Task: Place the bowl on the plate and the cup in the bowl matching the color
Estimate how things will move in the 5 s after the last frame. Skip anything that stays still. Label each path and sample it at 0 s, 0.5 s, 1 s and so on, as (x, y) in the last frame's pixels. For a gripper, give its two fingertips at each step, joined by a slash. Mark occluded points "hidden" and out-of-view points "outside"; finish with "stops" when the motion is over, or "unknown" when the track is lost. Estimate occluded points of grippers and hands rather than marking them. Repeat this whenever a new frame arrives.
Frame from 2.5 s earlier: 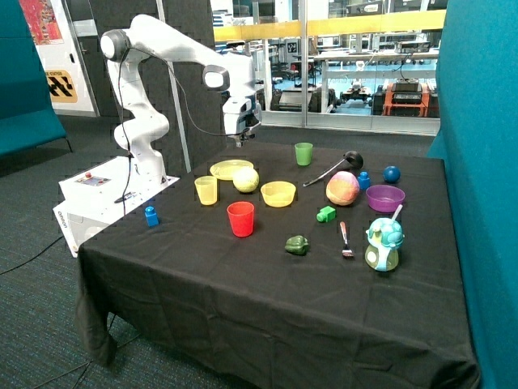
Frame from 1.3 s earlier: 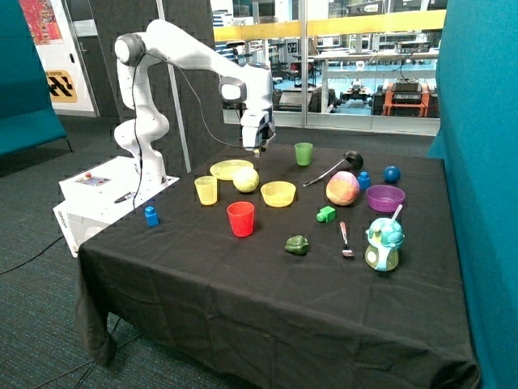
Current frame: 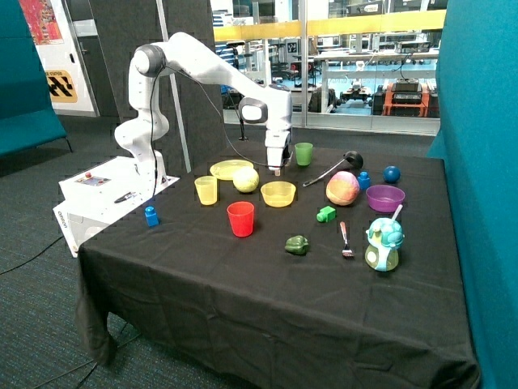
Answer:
yellow bowl: (278, 194) (278, 194) (278, 194) (278, 194) (278, 194) (276, 194) (272, 193) (276, 184) (275, 175) (270, 165) (264, 155)
gripper: (279, 174)/(281, 170) (279, 179)/(281, 175) (279, 184)/(281, 180) (278, 187)/(280, 183) (276, 188)/(278, 184) (276, 187)/(276, 186) (275, 186)/(276, 186) (278, 176)/(278, 176) (280, 163)/(280, 162) (277, 148)/(277, 148) (266, 142)/(266, 142)

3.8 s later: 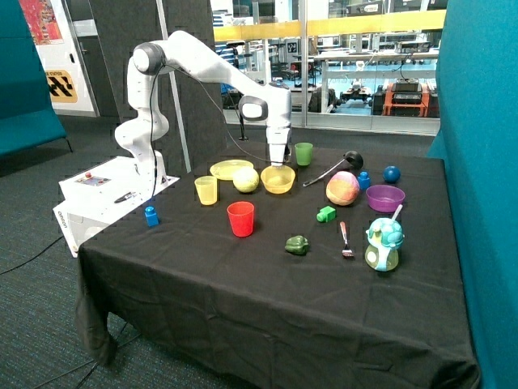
yellow bowl: (278, 179) (272, 169) (266, 159) (259, 152) (244, 157) (237, 160) (234, 162) stops
gripper: (280, 168)/(280, 168) (279, 153)/(279, 153) (271, 144)/(271, 143) (256, 143)/(256, 143) (241, 149)/(241, 148) (234, 155)/(234, 155) (233, 156)/(233, 156) (233, 156)/(233, 156) (234, 155)/(232, 151) (237, 147)/(236, 143) (234, 146)/(235, 143)

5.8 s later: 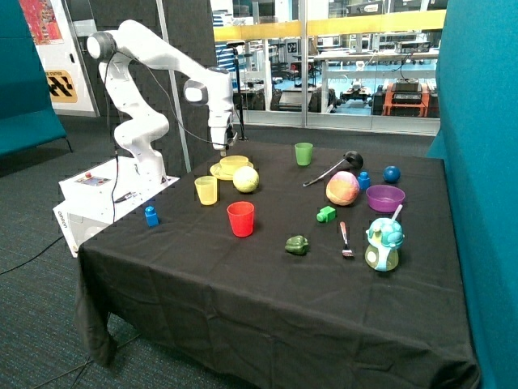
gripper: (225, 155)/(227, 151) (221, 161)/(224, 157) (214, 163)/(217, 158) (205, 165)/(210, 161) (203, 170)/(208, 165) (205, 175)/(209, 170) (207, 178)/(211, 173) (209, 180)/(213, 176) (210, 182)/(213, 178) (211, 182)/(215, 178) (214, 180)/(214, 179)

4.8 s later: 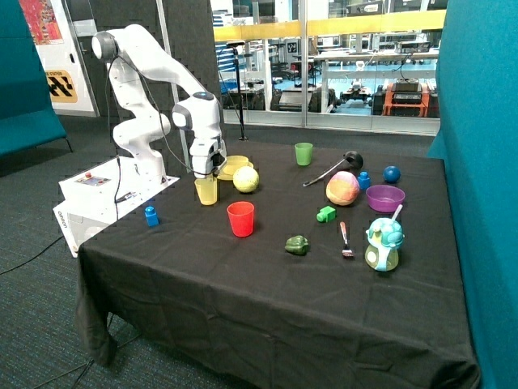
yellow cup: (206, 190) (210, 189) (212, 185) (220, 173) (231, 157) (238, 148) (239, 145) (237, 148) (236, 153) (236, 158) (236, 161)
gripper: (212, 181)/(215, 178) (214, 180)/(214, 179) (215, 175)/(215, 175) (221, 164)/(221, 163) (233, 147)/(233, 147) (238, 139)/(238, 139) (239, 136)/(238, 135) (237, 138)/(237, 138) (234, 144)/(234, 144) (235, 151)/(235, 150) (236, 153)/(235, 152)

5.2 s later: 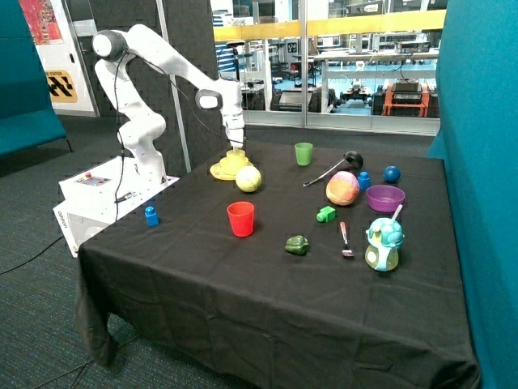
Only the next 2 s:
gripper: (236, 153)/(235, 151) (237, 150)/(236, 148) (237, 145)/(235, 141) (231, 145)/(230, 141) (228, 148)/(228, 144)

